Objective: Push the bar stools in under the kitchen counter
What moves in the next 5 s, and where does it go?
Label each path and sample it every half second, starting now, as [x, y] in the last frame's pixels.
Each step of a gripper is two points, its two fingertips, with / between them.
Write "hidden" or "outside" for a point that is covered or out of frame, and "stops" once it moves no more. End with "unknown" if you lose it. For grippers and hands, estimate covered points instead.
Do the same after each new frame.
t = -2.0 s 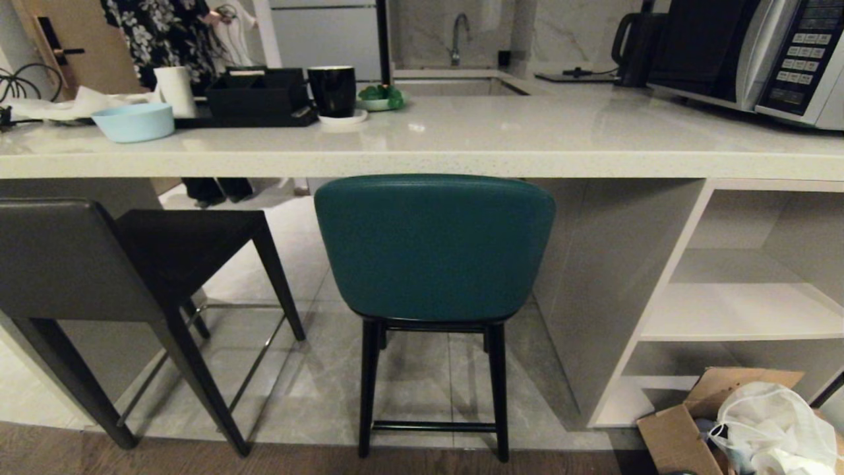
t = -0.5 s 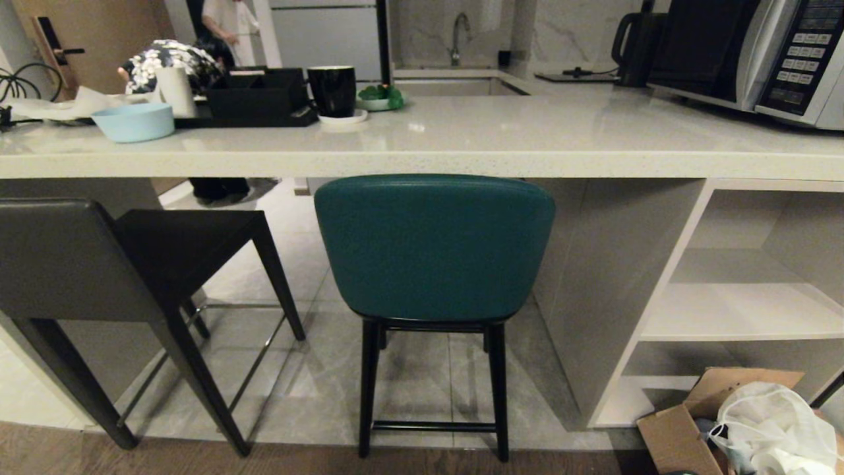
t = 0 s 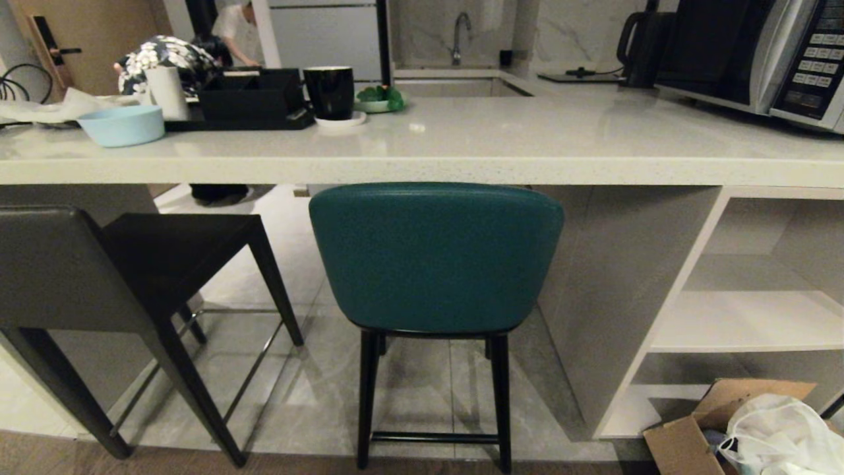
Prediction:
teal bar stool: [437, 314] [442, 335] [448, 356] stops

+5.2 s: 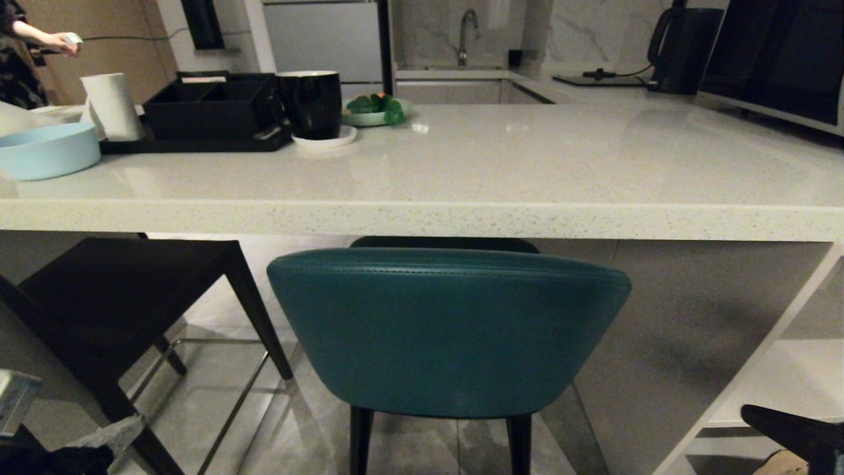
teal bar stool: [448, 356] [448, 356] [448, 356] [447, 351] [444, 341] [443, 338] [443, 338] [443, 338] [444, 343] [445, 352] [449, 353]
left gripper: [140, 418]/[142, 426] [208, 364]/[209, 372] [273, 337]/[274, 345] [307, 316]/[308, 324] [317, 294]/[318, 302] [326, 281]/[328, 289] [336, 273]/[338, 281] [349, 274]/[350, 282] [351, 282]/[352, 290] [341, 290]/[342, 298] [338, 296]/[339, 304]
right gripper: [744, 409]/[742, 417] [645, 393]/[645, 400] [577, 367]/[577, 375] [552, 345]/[551, 353] [550, 325]/[549, 333] [546, 308]/[545, 316] [540, 293]/[539, 301] [533, 289]/[532, 297] [534, 296]/[532, 304] [543, 307]/[542, 314] [550, 312]/[549, 319]

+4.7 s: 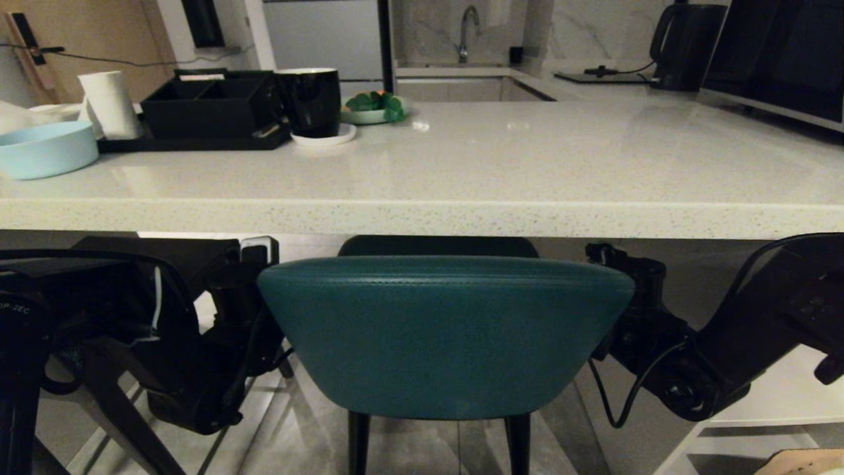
right gripper: [546, 310]/[545, 318] [553, 312]/[551, 320] [556, 311]/[554, 319] [558, 310]/[557, 318] [562, 313]/[561, 321] [566, 314]/[565, 322] [564, 309]/[563, 317] [561, 306]/[560, 314] [553, 299]/[551, 307] [541, 290]/[540, 298] [529, 281]/[528, 289]

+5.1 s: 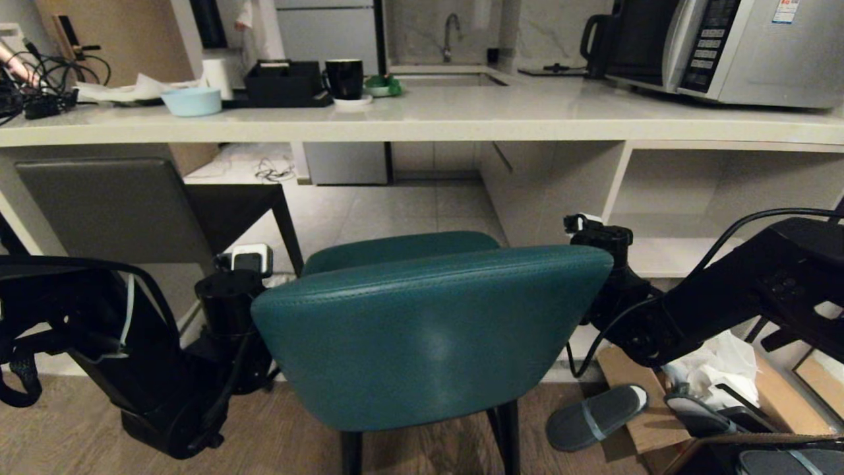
left gripper: [332, 301]/[334, 309] [330, 313]/[331, 321] [330, 309]/[331, 317] [327, 296]/[329, 304] [264, 249]/[266, 258] [192, 184]/[195, 193] outside outside outside outside outside
right gripper: [526, 278]/[525, 286] [521, 275]/[520, 283] [528, 271]/[527, 279] [518, 261]/[519, 269] [542, 229]/[544, 237] [627, 163]/[624, 171] outside outside outside outside outside

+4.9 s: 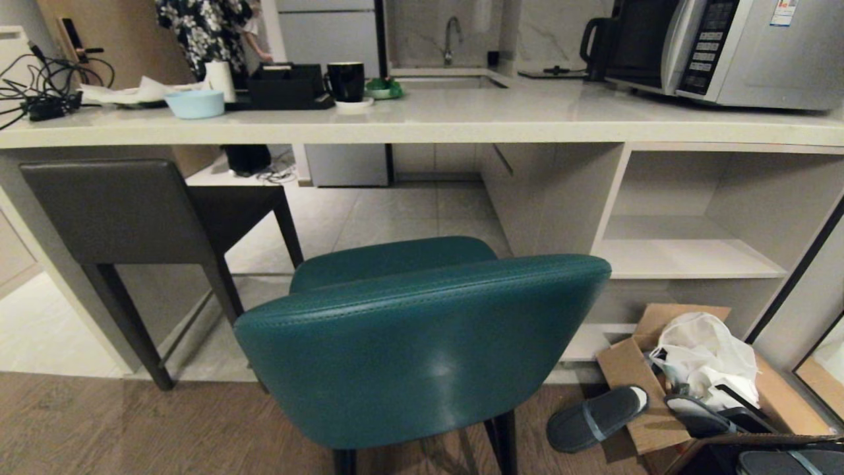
teal bar stool: [422, 359] [422, 359] [422, 359] [422, 359] [421, 343] [439, 342] [508, 342] [566, 342] [622, 342] [652, 343] [683, 344]

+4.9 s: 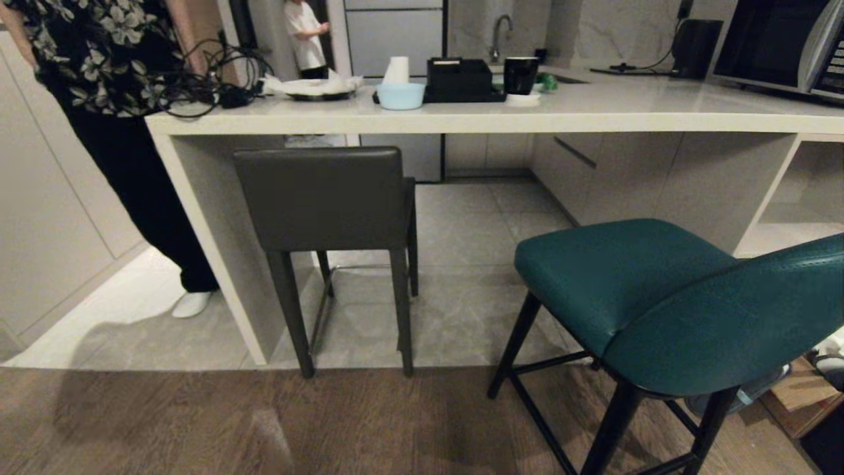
teal bar stool: [675, 344] [704, 344] [720, 345] [735, 346] [765, 369] [798, 398] [821, 424] [831, 446] [837, 462] stops

